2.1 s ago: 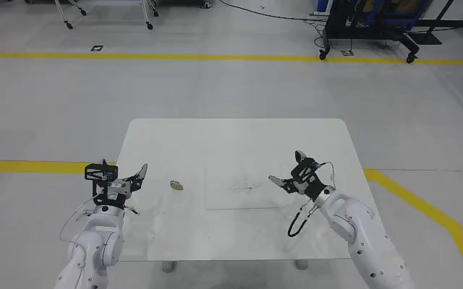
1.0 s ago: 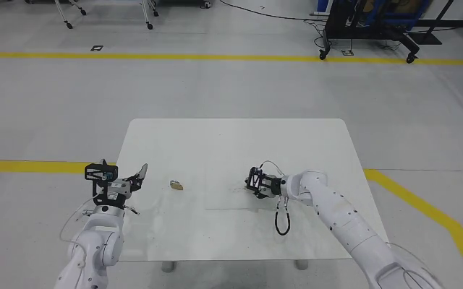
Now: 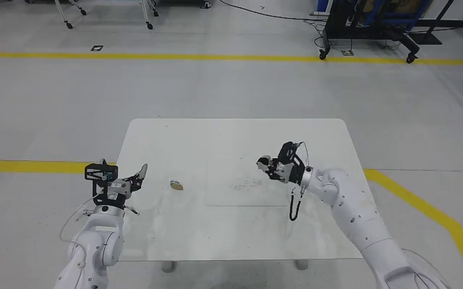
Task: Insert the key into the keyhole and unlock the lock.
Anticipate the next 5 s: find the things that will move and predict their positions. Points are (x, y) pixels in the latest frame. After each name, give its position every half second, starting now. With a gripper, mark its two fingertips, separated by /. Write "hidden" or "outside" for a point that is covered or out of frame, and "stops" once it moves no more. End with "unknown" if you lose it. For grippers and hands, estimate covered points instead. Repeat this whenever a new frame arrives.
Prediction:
small silver key: (260, 168) (265, 163) (264, 156) (252, 158) (235, 161) (224, 164) (220, 165) (220, 164) stops
robot's left gripper: (105, 161)/(152, 167) (105, 161)/(152, 167) (163, 160)/(181, 172) (178, 162)/(185, 174) (210, 163)/(212, 171) (219, 166)/(221, 167) (219, 165)/(220, 166) (219, 165)/(219, 165) (216, 162)/(216, 162) (211, 159)/(211, 159) (208, 160)/(211, 163)
robot's right gripper: (256, 164)/(256, 164) (262, 157)/(263, 157) (262, 149)/(262, 148) (257, 150)/(257, 150) (233, 151)/(233, 151) (220, 158)/(220, 158) (219, 157)/(219, 157) (219, 156)/(219, 156) (219, 156)/(219, 156) (216, 161)/(216, 161) (217, 160)/(217, 160)

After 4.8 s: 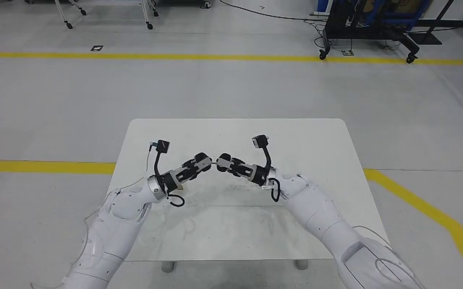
small silver key: (216, 163) (216, 164) (216, 164) (215, 162) (215, 162) (217, 164) (218, 166) (220, 167) (234, 164) (241, 162) (241, 162)
robot's left gripper: (210, 159)/(211, 160) (210, 162)/(214, 166) (216, 163)/(216, 163) (212, 159)/(212, 159) (210, 160)/(210, 160) (212, 163)/(212, 163) (214, 164)/(214, 164) (216, 166)/(216, 166) (206, 160)/(210, 165) (201, 158)/(208, 166) (155, 162)/(175, 189)
robot's right gripper: (216, 160)/(216, 160) (216, 161)/(216, 160) (216, 160)/(216, 160) (220, 161)/(218, 159) (228, 172)/(224, 167) (222, 170)/(221, 168) (221, 167)/(220, 167) (220, 167)/(220, 167) (233, 165)/(233, 165) (244, 163)/(243, 163) (244, 163)/(243, 163)

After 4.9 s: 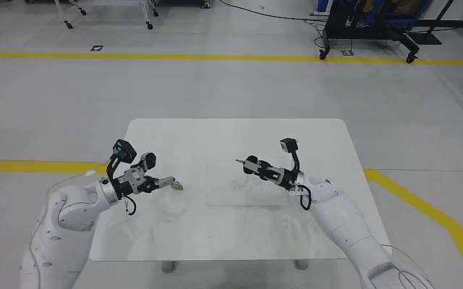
small silver key: (241, 162) (241, 162) (241, 162) (241, 162) (241, 162) (241, 161) (245, 148) (246, 145) (246, 145) (247, 145) (243, 153)
brass padlock: (176, 185) (176, 185) (177, 186) (178, 187) (177, 185) (185, 185) (203, 169) (205, 164) (217, 160) (220, 152) (222, 153)
robot's left gripper: (156, 157)/(175, 183) (168, 171)/(186, 199) (175, 178)/(184, 193) (180, 188)/(181, 189) (181, 182)/(181, 183) (186, 176)/(186, 177) (206, 164)/(206, 164) (209, 162)/(209, 162) (224, 156)/(224, 156) (228, 146)/(228, 146) (229, 147)/(228, 147)
robot's right gripper: (244, 163)/(243, 163) (244, 163)/(243, 163) (244, 163)/(243, 163) (244, 163)/(243, 163) (244, 163)/(243, 163) (244, 163)/(243, 163) (246, 150)/(246, 150) (248, 147)/(248, 147) (248, 147)/(248, 147) (250, 147)/(250, 147) (247, 150)/(247, 150)

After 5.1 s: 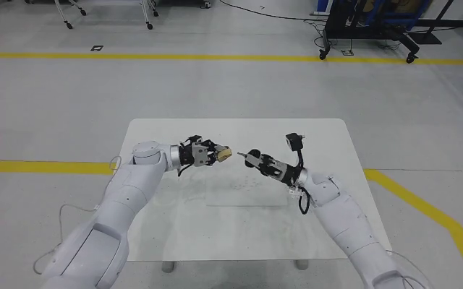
small silver key: (242, 155) (245, 157) (248, 159) (248, 162) (239, 167) (233, 170) (231, 170) (230, 169) (232, 168) (238, 167) (244, 165)
brass padlock: (223, 153) (225, 158) (226, 162) (228, 166) (227, 166) (227, 166) (227, 166) (226, 165) (226, 164) (228, 164) (230, 163)
robot's left gripper: (230, 149)/(230, 149) (232, 158)/(232, 158) (233, 160)/(233, 160) (233, 163)/(233, 163) (234, 164)/(234, 164) (233, 163)/(233, 163) stops
robot's right gripper: (245, 156)/(245, 156) (258, 171)/(258, 171) (259, 170)/(259, 169) (248, 163)/(248, 163) (238, 171)/(238, 170) (236, 170)/(236, 170) (235, 170)/(235, 170) (236, 169)/(236, 169) (233, 167)/(232, 166) (236, 160)/(236, 160) (244, 165)/(244, 165)

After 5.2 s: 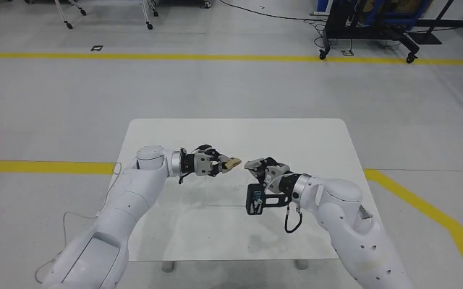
small silver key: (247, 165) (243, 164) (235, 169) (231, 173) (234, 176) stops
brass padlock: (231, 163) (228, 165) (228, 166) (228, 167) (229, 169) (230, 173) stops
robot's left gripper: (235, 162)/(235, 161) (236, 163)/(236, 163) (235, 161)/(235, 160) (237, 164)/(237, 163) (237, 164)/(237, 164) (238, 169)/(238, 169) (239, 174)/(239, 174) stops
robot's right gripper: (246, 165)/(246, 165) (243, 166)/(243, 165) (230, 168)/(230, 168) (230, 173)/(230, 173) (228, 181)/(228, 180) (235, 182)/(235, 182) (230, 187)/(230, 186) (234, 183)/(234, 182) stops

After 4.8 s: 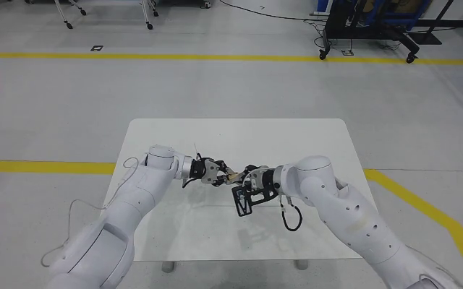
small silver key: (233, 179) (233, 179) (233, 179) (234, 178) (235, 175) (237, 172) (237, 167) (234, 161) (230, 163) (228, 161) (227, 159)
brass padlock: (232, 176) (232, 176) (233, 176) (233, 174) (233, 171) (234, 168) (232, 160) (229, 152) (226, 154) (225, 152) (224, 150)
robot's left gripper: (240, 176)/(240, 176) (240, 176)/(240, 176) (240, 176)/(240, 176) (240, 176)/(240, 176) (239, 175)/(240, 175) (238, 167)/(239, 167) (237, 157)/(237, 156) (233, 148)/(233, 148) (231, 148)/(231, 148) (227, 144)/(227, 144) (227, 144)/(227, 143)
robot's right gripper: (236, 181)/(236, 181) (235, 182)/(234, 178) (237, 184)/(234, 173) (236, 181)/(236, 181) (239, 183)/(236, 172) (242, 198)/(235, 153) (238, 198)/(237, 175) (236, 182)/(236, 182) (226, 173)/(226, 173) (226, 175)/(226, 166) (232, 171)/(235, 159)

